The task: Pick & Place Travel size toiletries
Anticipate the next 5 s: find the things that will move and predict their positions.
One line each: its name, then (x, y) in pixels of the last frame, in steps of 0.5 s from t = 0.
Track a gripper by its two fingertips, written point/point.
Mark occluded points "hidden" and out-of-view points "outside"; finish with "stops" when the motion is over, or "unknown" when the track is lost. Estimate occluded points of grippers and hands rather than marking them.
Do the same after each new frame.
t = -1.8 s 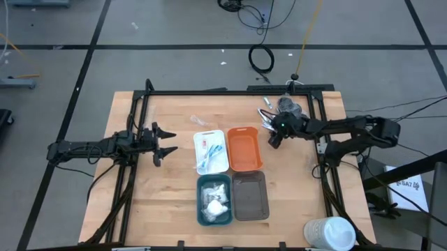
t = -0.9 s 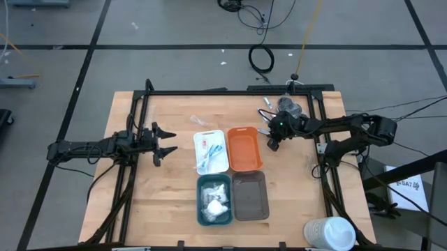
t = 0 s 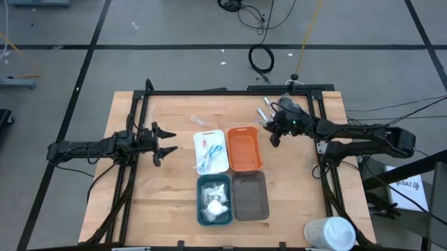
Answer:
silver nail clipper: (262, 123) (247, 142) (243, 144) (243, 147) (244, 151) stops
silver nail clipper: hidden hidden (273, 123) hidden hidden hidden hidden hidden hidden (263, 128) (252, 130)
robot's right gripper: (263, 127)/(264, 126) (251, 145)/(251, 143) (247, 147)/(248, 144) (247, 144)/(249, 137) (264, 123)/(269, 117) (266, 126)/(271, 121) (265, 134)/(269, 129) (268, 139)/(270, 135) (267, 137)/(268, 135) (262, 127)/(263, 125) (253, 130)/(253, 128)

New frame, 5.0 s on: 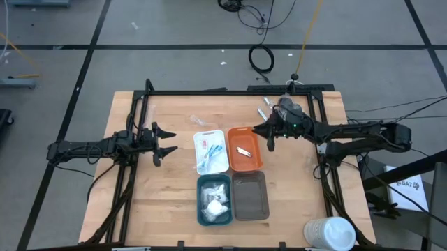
silver nail clipper: (252, 130) (241, 137) (241, 141) (241, 143) (241, 142) (241, 142) (238, 142) (234, 143) stops
robot's right gripper: (253, 130)/(253, 128) (241, 138)/(241, 136) (238, 145)/(238, 143) (237, 146)/(237, 143) (246, 139)/(246, 135) (267, 138)/(267, 138) (258, 145)/(258, 145) (256, 143)/(256, 143) (275, 126)/(277, 124) (275, 130)/(280, 125) (273, 131)/(277, 127)

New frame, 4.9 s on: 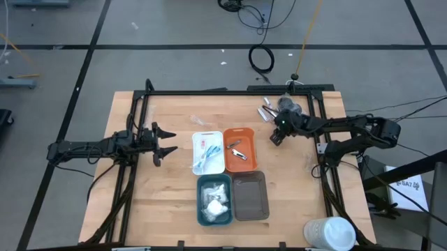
silver nail clipper: hidden (273, 126) (269, 127) (261, 122) (247, 126) (241, 142) (240, 148) stops
robot's right gripper: (273, 131)/(278, 126) (275, 130)/(275, 129) (269, 129)/(270, 128) (263, 125)/(263, 125) (251, 129)/(251, 129) (244, 143)/(244, 143) (243, 150)/(243, 148) (242, 150)/(243, 147) (246, 139)/(248, 133) (270, 117)/(275, 113) (277, 123)/(281, 119)

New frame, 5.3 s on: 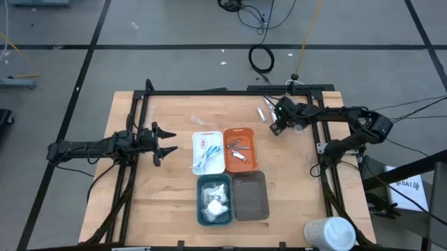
silver nail clipper: hidden (279, 123) (278, 126) (273, 126) (268, 126) (257, 126) (244, 138) (239, 146) (239, 148) stops
robot's right gripper: (281, 125)/(285, 121) (275, 131)/(279, 128) (280, 135)/(284, 131) (279, 132)/(280, 131) (268, 133)/(269, 131) (260, 123)/(261, 122) (245, 141)/(245, 139) (238, 149)/(238, 147) (236, 147)/(237, 144) (236, 140)/(237, 134) (262, 109)/(267, 105)

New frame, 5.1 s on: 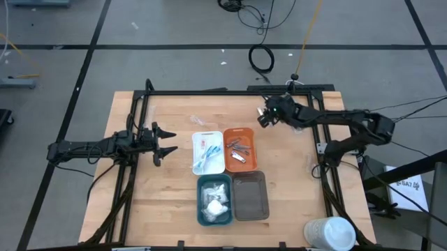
silver nail clipper: hidden hidden hidden hidden hidden hidden hidden (254, 125) (247, 136) (239, 149) (239, 151)
robot's right gripper: (264, 109)/(269, 105) (266, 116)/(271, 113) (267, 117)/(275, 113) (269, 122)/(276, 118) (270, 124)/(276, 121) (272, 123)/(273, 122) (271, 118)/(272, 117) (259, 121)/(259, 120) (247, 143)/(247, 142) (241, 149)/(241, 148) (239, 150)/(240, 147)

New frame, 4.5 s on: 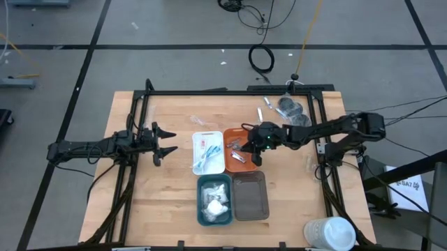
silver nail clipper: (281, 113) hidden hidden hidden hidden hidden hidden (267, 119) (267, 119) (267, 118) (256, 123)
robot's right gripper: (241, 149)/(241, 148) (239, 150)/(240, 147) (242, 142)/(243, 135) (266, 113)/(272, 108) (269, 116)/(276, 111) (272, 114)/(280, 110) (270, 121)/(276, 117) (266, 127)/(270, 123) (267, 126)/(268, 125) (266, 122)/(268, 120) (254, 125)/(255, 123)

